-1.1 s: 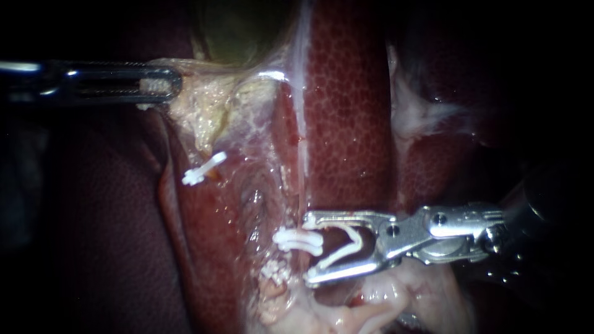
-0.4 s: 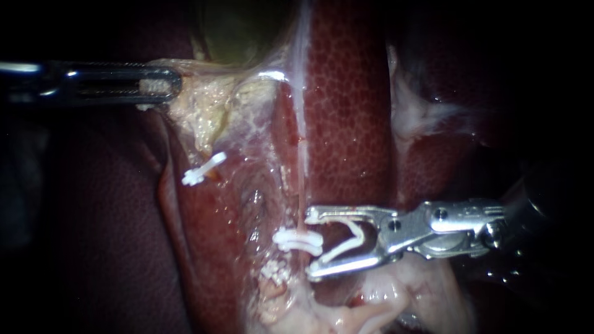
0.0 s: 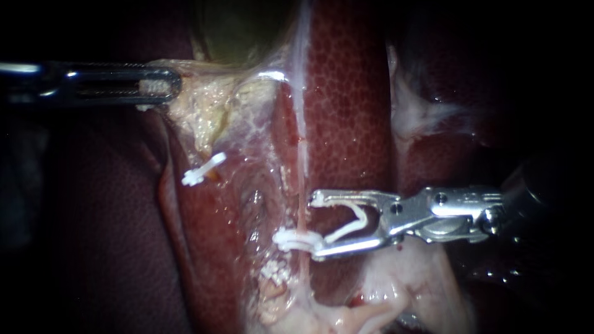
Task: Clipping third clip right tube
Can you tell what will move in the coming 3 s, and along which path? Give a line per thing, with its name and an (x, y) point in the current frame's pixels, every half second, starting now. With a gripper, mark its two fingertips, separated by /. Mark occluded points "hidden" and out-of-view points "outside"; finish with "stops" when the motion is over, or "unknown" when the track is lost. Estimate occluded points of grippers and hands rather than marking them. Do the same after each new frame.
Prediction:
white surgical clip: (343, 223) (327, 213) (314, 210) (316, 208) (297, 215) (293, 216) (289, 217)
right gripper: (310, 198)/(314, 253) (299, 189)/(297, 239) (294, 187)/(285, 235) (296, 186)/(288, 231) (271, 196)/(268, 236) (265, 206)/(263, 231) (259, 216)/(257, 225)

